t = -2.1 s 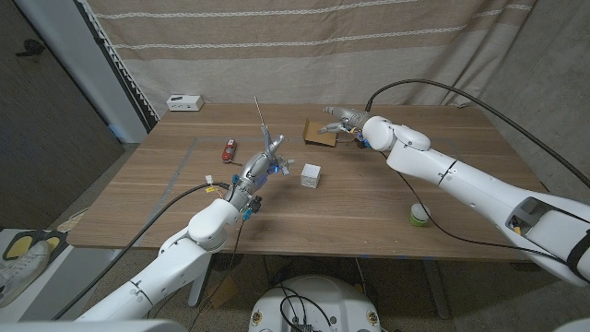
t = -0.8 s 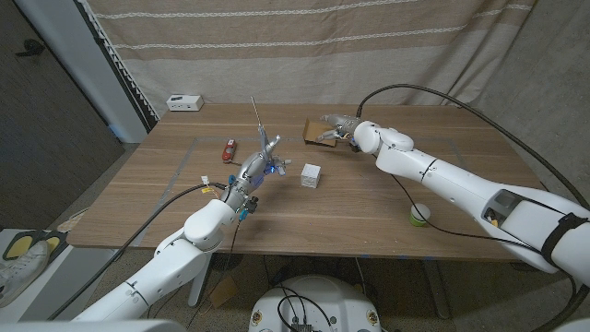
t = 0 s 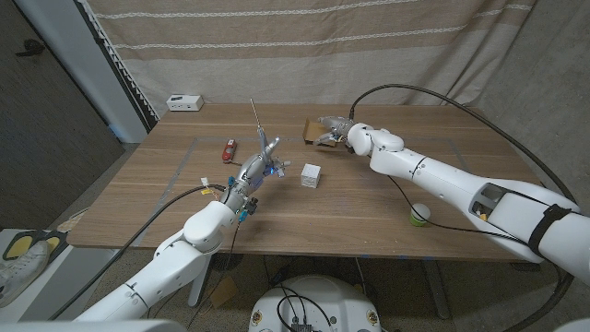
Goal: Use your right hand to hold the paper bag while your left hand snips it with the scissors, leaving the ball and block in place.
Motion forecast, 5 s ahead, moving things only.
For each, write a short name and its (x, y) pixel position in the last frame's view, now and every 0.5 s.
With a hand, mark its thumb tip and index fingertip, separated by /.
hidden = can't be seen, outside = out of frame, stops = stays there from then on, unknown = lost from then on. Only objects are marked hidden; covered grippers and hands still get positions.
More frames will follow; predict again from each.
right hand: (313, 143)/(318, 120) (314, 144)/(318, 122) (316, 145)/(318, 123) (318, 145)/(319, 125) (320, 146)/(319, 126) (319, 145)/(316, 129) (318, 144)/(314, 132) (319, 142)/(313, 134) (321, 142)/(314, 136) (320, 139)/(313, 134) (319, 136)/(312, 131)

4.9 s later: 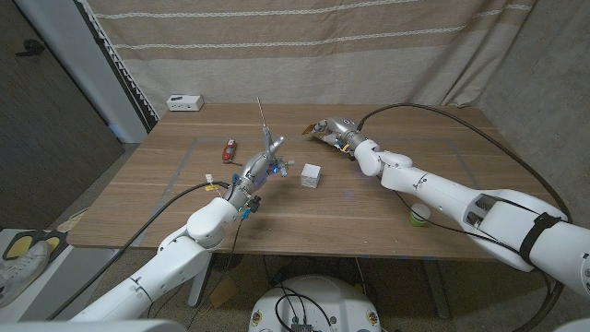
brown paper bag: (320, 134) (320, 130) (320, 126) (321, 120) (320, 114) (318, 110) (314, 106) (311, 103) stops
scissors: (267, 136) (269, 135) (271, 135) (272, 135) (276, 135) (281, 136) (286, 139) (289, 141) (291, 143) (293, 146) (298, 149)
left hand: (283, 137)/(283, 160) (285, 137)/(285, 161) (286, 137)/(286, 161) (288, 137)/(288, 161) (292, 137)/(290, 162) (297, 138)/(294, 164) (301, 140)/(298, 166) (305, 142)/(300, 168) (307, 144)/(302, 170) (308, 146)/(303, 172) (311, 148)/(306, 174)
right hand: (319, 136)/(313, 132) (321, 132)/(312, 127) (324, 128)/(315, 121) (326, 124)/(317, 117) (326, 120)/(316, 113) (324, 115)/(313, 110) (321, 111)/(309, 107) stops

